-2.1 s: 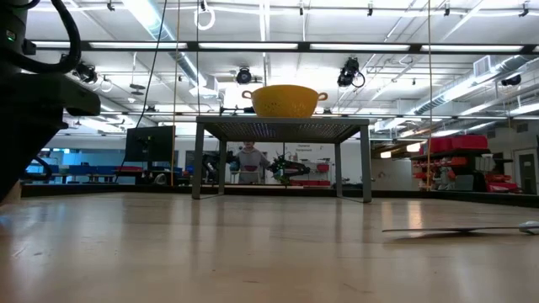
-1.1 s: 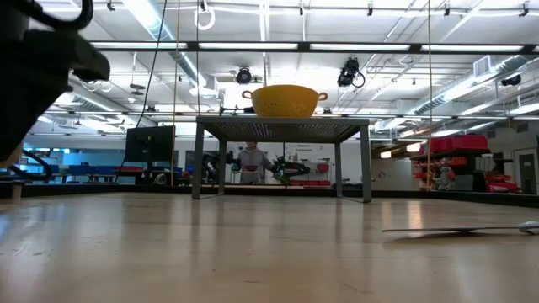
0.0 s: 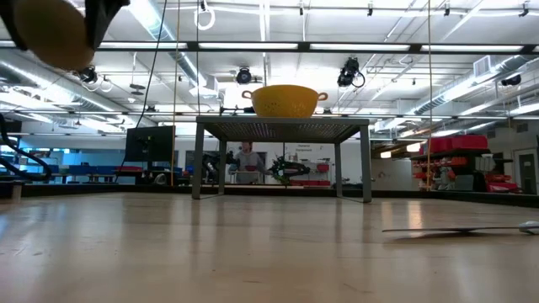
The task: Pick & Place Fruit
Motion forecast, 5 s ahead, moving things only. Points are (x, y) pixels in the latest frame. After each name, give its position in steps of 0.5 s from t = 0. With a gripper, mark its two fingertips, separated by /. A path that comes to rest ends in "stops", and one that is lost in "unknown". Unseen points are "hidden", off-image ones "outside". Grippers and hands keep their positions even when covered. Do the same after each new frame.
brown kiwi: (55, 32) (98, 24) (144, 25) (169, 21) (193, 13) (200, 6) (195, 0) hidden hidden hidden hidden
robot's left gripper: (90, 47)/(22, 47) (119, 30)/(54, 27) (176, 36)/(140, 36) (182, 34)/(153, 33) (208, 24)/(196, 16) (220, 14)/(214, 4) outside outside outside outside outside

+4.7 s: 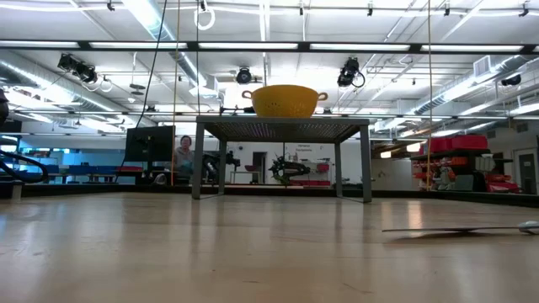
brown kiwi: hidden hidden (269, 5) (281, 25) (290, 55) (289, 63) (301, 88) (304, 93) stops
robot's left gripper: outside outside outside (286, 28)/(293, 19) (297, 63)/(304, 56) (293, 66)/(300, 62) (293, 66)/(301, 63) (290, 64)/(300, 60) (277, 27)/(286, 16) (274, 23)/(279, 14) (279, 13)/(282, 2)

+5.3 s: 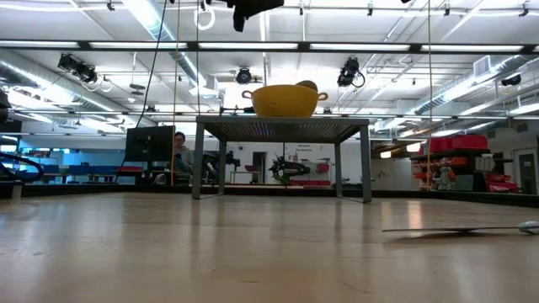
robot's left gripper: (284, 0)/outside outside outside outside outside outside outside outside outside outside outside
robot's right gripper: outside outside outside outside outside outside (502, 2)/(491, 10) (536, 21)/(464, 66) outside/(471, 86) outside outside

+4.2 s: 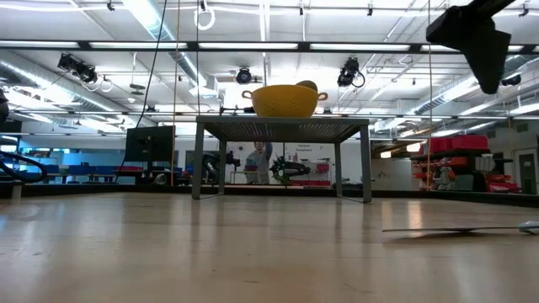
dark avocado: hidden hidden hidden hidden hidden hidden hidden hidden hidden (500, 76) (440, 43)
robot's right gripper: outside/(490, 93) outside outside outside outside outside outside outside outside (523, 78)/(461, 91) (446, 48)/(414, 65)

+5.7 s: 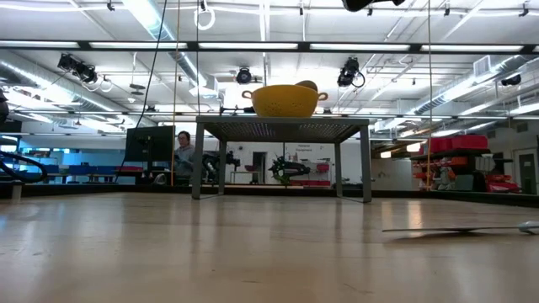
dark avocado: (360, 0) (348, 13) (342, 40) (323, 21) (307, 11) (296, 13) (289, 49) (284, 63) (281, 76) (281, 82) (281, 82)
robot's right gripper: outside/(349, 4) (338, 10)/(342, 24) (333, 40)/(340, 48) (318, 15)/(323, 33) (297, 3)/(303, 22) (285, 7)/(294, 22) (278, 44)/(288, 54) (272, 62)/(283, 71) (271, 61)/(284, 71) (271, 61)/(284, 71) (275, 49)/(287, 59)

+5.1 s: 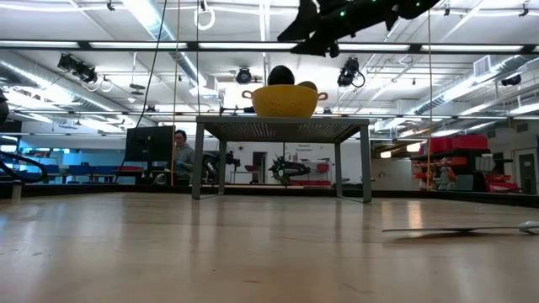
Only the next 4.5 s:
robot's right gripper: (277, 41)/(290, 52) (293, 10)/(304, 24) outside/(302, 15) outside outside outside outside/(306, 0) outside outside outside

